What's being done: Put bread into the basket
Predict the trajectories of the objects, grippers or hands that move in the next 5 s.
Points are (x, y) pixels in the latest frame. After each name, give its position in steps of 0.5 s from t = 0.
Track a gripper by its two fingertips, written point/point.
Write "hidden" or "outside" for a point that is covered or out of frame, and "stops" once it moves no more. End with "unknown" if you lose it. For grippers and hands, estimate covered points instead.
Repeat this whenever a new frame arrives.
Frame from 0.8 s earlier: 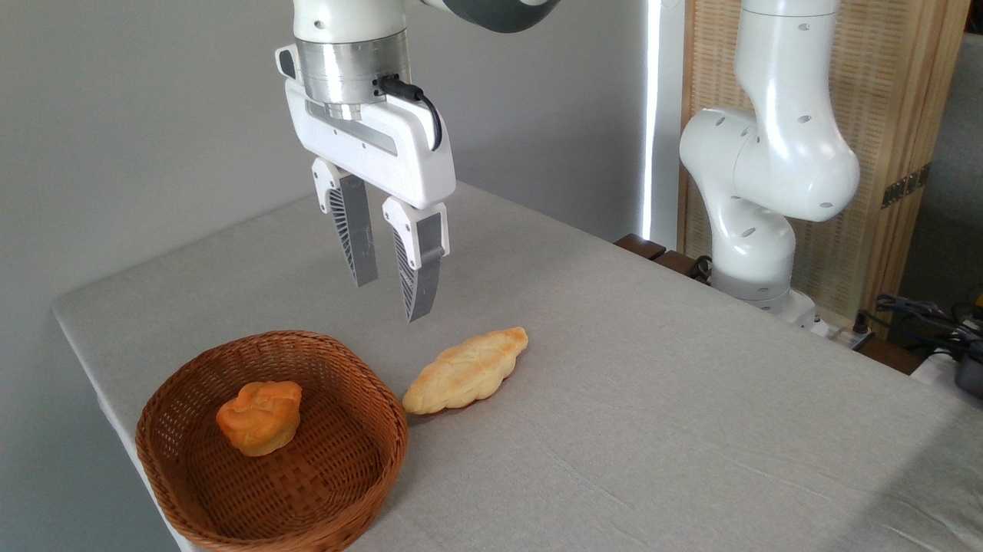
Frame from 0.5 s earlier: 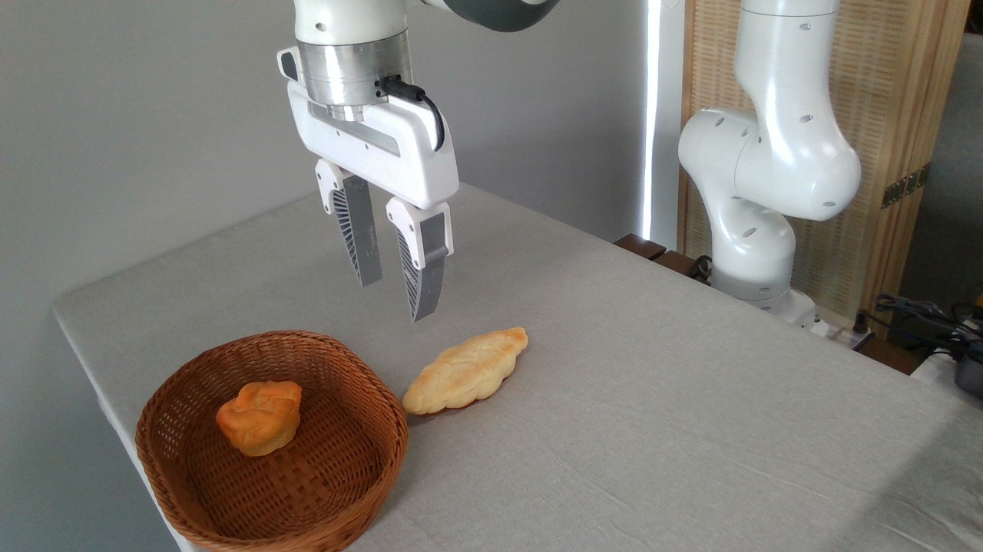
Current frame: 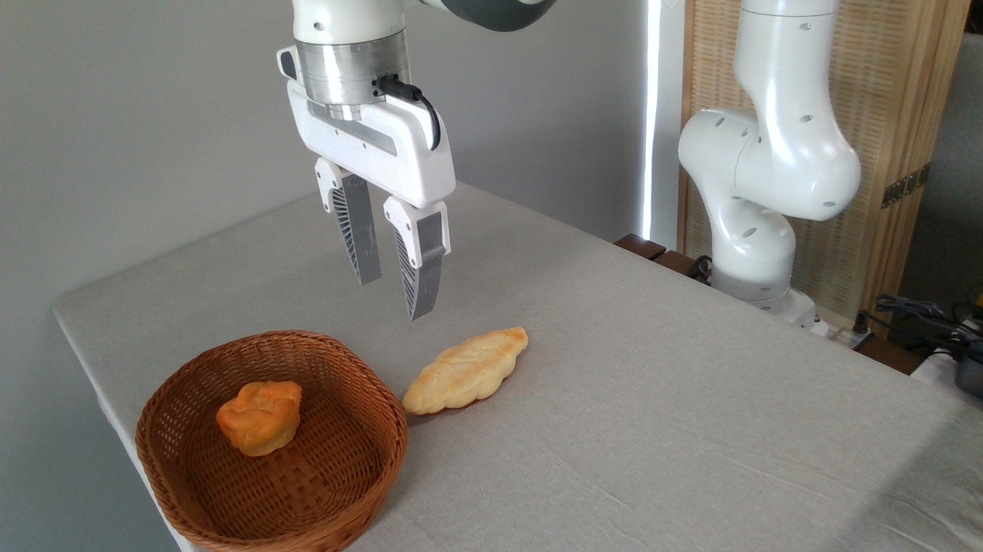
long pale braided bread: (465, 371) (465, 371) (465, 371) (465, 371) (465, 371) (465, 371) (465, 371) (465, 371) (452, 344) (435, 310) (312, 331)
white robot gripper with gray fingers: (370, 282)/(421, 317) (370, 282)/(421, 317) (397, 302)/(444, 337) (424, 322)/(468, 356) (439, 340)/(482, 373) (447, 357)/(488, 388) (448, 361)/(488, 391) (448, 364)/(488, 394) (439, 336)/(470, 360) (427, 299)/(447, 317) (310, 317)/(328, 340)

